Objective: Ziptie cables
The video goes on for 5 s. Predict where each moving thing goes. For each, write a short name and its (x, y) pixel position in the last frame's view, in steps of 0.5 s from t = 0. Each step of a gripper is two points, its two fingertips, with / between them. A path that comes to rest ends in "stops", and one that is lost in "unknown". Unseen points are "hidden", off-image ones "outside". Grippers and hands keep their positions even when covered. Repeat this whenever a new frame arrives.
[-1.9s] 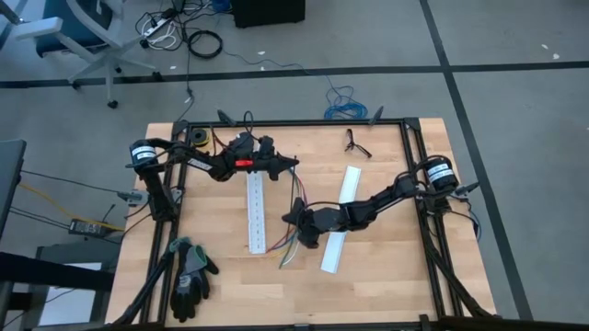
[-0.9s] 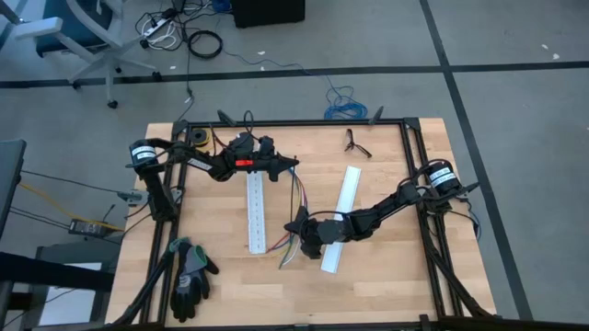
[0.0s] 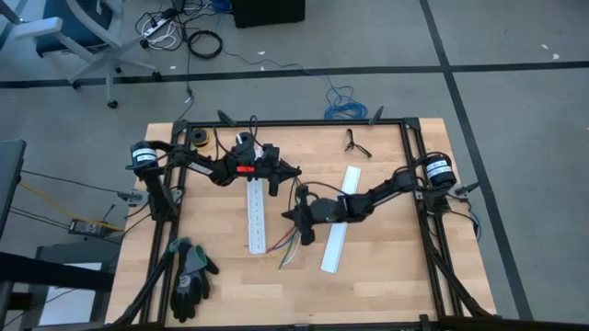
black zip tie: (291, 197) (289, 193) (289, 195) (290, 198) (288, 199) (284, 209) (283, 211) (284, 210) (286, 206) (289, 203) (291, 200)
robot's right gripper: (282, 215)/(282, 215) (288, 210)/(288, 210) (282, 209)/(282, 209) (282, 218)/(281, 218) (284, 222)/(283, 218) (285, 222)/(284, 217) (283, 229)/(282, 224) (287, 206)/(285, 203) (288, 203)/(286, 201) (286, 210)/(284, 209) (286, 225)/(285, 225)

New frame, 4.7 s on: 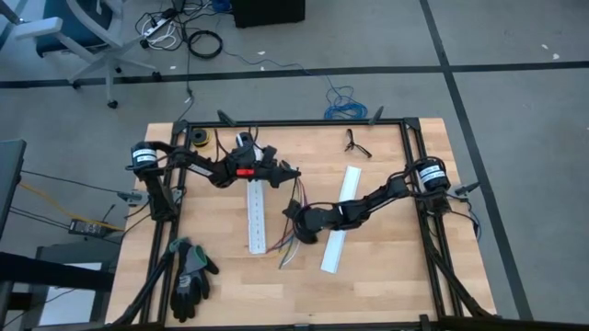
black zip tie: (291, 201) (291, 199) (291, 196) (291, 193) (294, 193) (294, 188) stops
robot's right gripper: (286, 217)/(283, 216) (284, 228)/(284, 228) (281, 232)/(281, 232) (281, 233)/(281, 233) (283, 214)/(283, 214) (292, 205)/(292, 205) (298, 197)/(298, 197) (297, 192)/(297, 192) (294, 192)/(294, 192) stops

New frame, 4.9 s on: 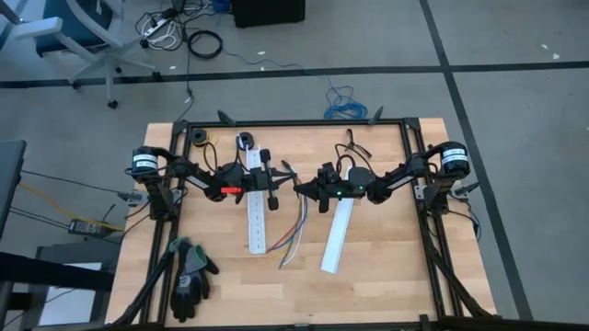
black zip tie: (296, 186) (296, 186) (296, 186) (296, 186) (295, 187) (293, 188) (290, 191) (291, 195) stops
robot's left gripper: (297, 175)/(297, 175) (296, 173)/(296, 173) (296, 173)/(296, 173) (297, 174)/(297, 174) (297, 178)/(297, 178) (298, 180)/(298, 180) (294, 183)/(294, 184) (296, 187)/(296, 187) (296, 189)/(296, 189) (296, 194)/(296, 194) (295, 196)/(295, 196)
robot's right gripper: (294, 188)/(294, 188) (294, 190)/(294, 190) (294, 190)/(294, 190) (294, 187)/(294, 187) (294, 179)/(294, 179) (294, 183)/(294, 182) (299, 187)/(297, 184) (294, 186)/(293, 183) (290, 186)/(289, 184) (289, 172)/(289, 171) (293, 181)/(292, 179)

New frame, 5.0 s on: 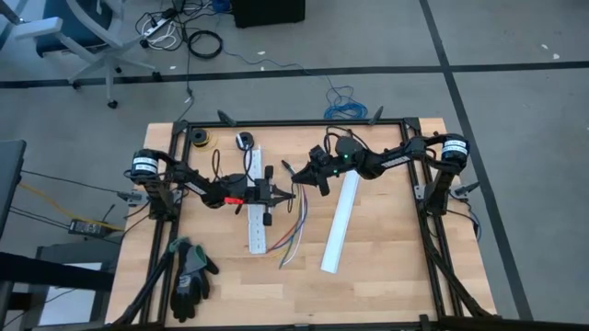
black zip tie: (291, 198) (277, 184) (272, 174) (265, 172) (261, 176) (261, 179) (264, 180) (269, 180) (277, 180) (286, 183) (293, 186)
multicolored cable bundle: (295, 217) (295, 217) (295, 217) (295, 217) (295, 217) (295, 217) (297, 216) (303, 217) (310, 221) stops
robot's left gripper: (295, 196)/(295, 196) (281, 191)/(281, 191) (279, 182)/(279, 182) (267, 177)/(267, 177) (265, 181)/(265, 181) (265, 185)/(265, 185) (265, 185)/(265, 185) (273, 186)/(273, 186) (281, 183)/(281, 184) (290, 181)/(290, 181) (299, 185)/(299, 186)
robot's right gripper: (293, 181)/(292, 179) (296, 182)/(295, 178) (300, 176)/(302, 171) (296, 170)/(298, 167) (295, 174)/(298, 171) (291, 180)/(298, 173) (298, 184)/(303, 179) (301, 183)/(301, 182) (312, 192)/(312, 192) (304, 198)/(305, 198) (298, 196)/(298, 196)

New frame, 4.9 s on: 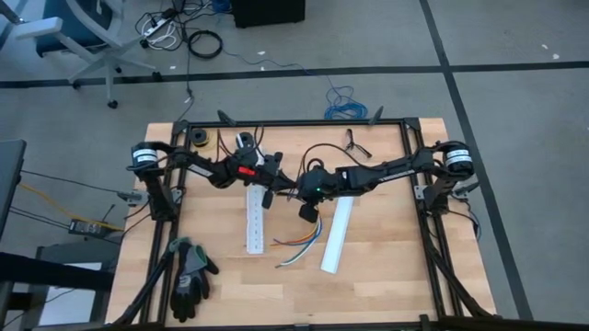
robot's left gripper: (298, 186)/(298, 186) (299, 182)/(298, 188) (297, 181)/(296, 189) (290, 177)/(289, 185) (286, 180)/(285, 188) (278, 184)/(276, 192) (275, 183)/(275, 191) (280, 183)/(280, 191) (280, 184)/(280, 190) (277, 190)/(277, 192) (276, 191)/(276, 193)
robot's right gripper: (297, 196)/(297, 196) (297, 196)/(297, 196) (296, 196)/(296, 196) (296, 195)/(296, 195) (297, 193)/(297, 193) (302, 193)/(302, 193) (296, 193)/(296, 193) (296, 191)/(296, 191) (294, 190)/(294, 190) (300, 195)/(301, 193) (303, 186)/(307, 183)

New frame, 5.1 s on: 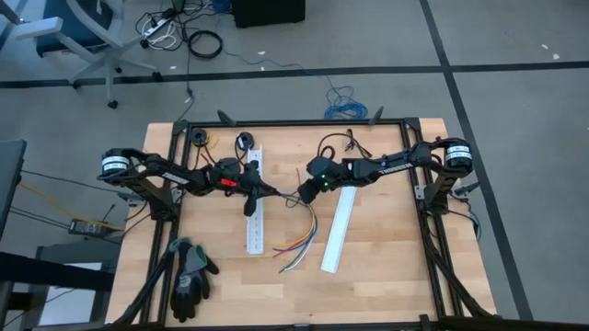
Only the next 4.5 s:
black zip tie: (294, 193) (294, 195) (299, 196) (299, 193) (298, 188) (300, 188) (300, 187) (297, 178) stops
multicolored cable bundle: (304, 227) (304, 226) (304, 226) (300, 217) (295, 207) stops
robot's left gripper: (276, 192)/(276, 193) (276, 190)/(276, 192) (276, 189)/(276, 190) (273, 181)/(273, 183) (262, 170)/(262, 171) (259, 172)/(260, 174) (261, 171)/(263, 182) (273, 173)/(275, 180) (285, 173)/(287, 177) (290, 167)/(292, 171)
robot's right gripper: (302, 186)/(306, 183) (296, 189)/(300, 187) (297, 190)/(297, 190) (310, 190)/(310, 190) (312, 196)/(312, 196) (313, 195)/(313, 195) (311, 194)/(311, 194) (299, 182)/(299, 182) stops

